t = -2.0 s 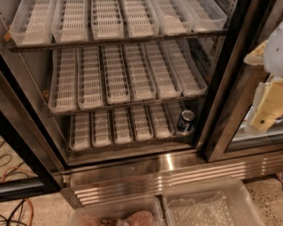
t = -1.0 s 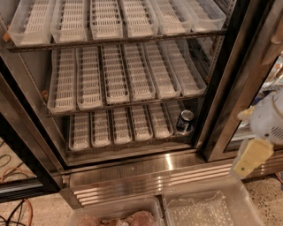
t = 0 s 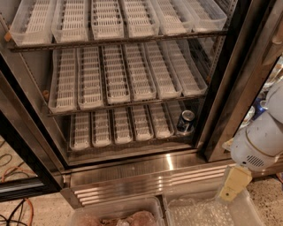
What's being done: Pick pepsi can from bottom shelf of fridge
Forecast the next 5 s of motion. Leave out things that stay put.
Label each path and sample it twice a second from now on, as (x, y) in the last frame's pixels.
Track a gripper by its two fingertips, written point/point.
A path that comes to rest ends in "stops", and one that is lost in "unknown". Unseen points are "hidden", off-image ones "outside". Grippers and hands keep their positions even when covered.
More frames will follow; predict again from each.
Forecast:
robot gripper: (222, 201)/(223, 146) (204, 202)/(213, 153) (184, 204)/(210, 164) (177, 201)/(210, 170) (175, 196)/(210, 167) (171, 186)/(212, 163) (167, 181)/(212, 161) (178, 168)/(228, 154) (191, 153)/(245, 148) (184, 154)/(236, 148) (177, 156)/(226, 149)

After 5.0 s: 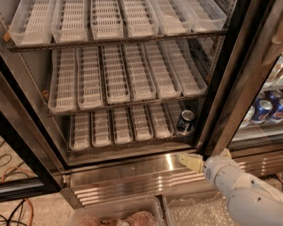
robot gripper: (177, 156)/(226, 149) (165, 157)/(213, 150) (160, 152)/(208, 147) (153, 153)/(200, 146) (146, 153)/(191, 146) (141, 153)/(185, 146) (139, 151)/(184, 145) (139, 149)/(183, 145) (136, 146)/(180, 141) (138, 142)/(182, 136) (142, 140)/(185, 134)

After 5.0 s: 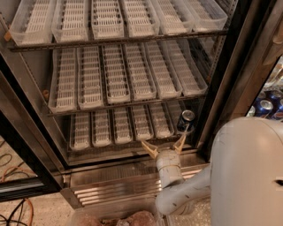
robot gripper: (142, 140)/(185, 134) (147, 136)/(191, 132) (151, 134)/(195, 131) (150, 129)/(194, 128) (153, 126)/(196, 125) (157, 124)/(199, 123) (158, 124)/(198, 123) (158, 123)/(197, 122) (163, 121)/(196, 120) (171, 119)/(194, 118) (173, 119)/(193, 118)

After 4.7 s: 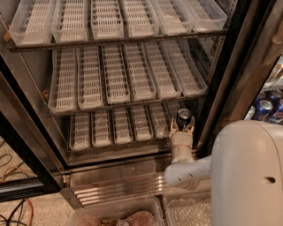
blue pepsi can: (183, 120) (182, 122) (181, 123) (181, 123) (180, 119) (178, 111) (178, 110) (178, 111) (178, 111) (175, 122) (168, 145)
robot gripper: (173, 118)/(193, 117) (173, 119)/(193, 119) (172, 120)/(193, 121) (172, 120)/(193, 121) (170, 116)/(191, 116) (167, 107)/(189, 107) (167, 105)/(190, 104) (167, 106)/(189, 105) (168, 107)/(189, 106) (164, 120)/(186, 117) (159, 142)/(180, 136)

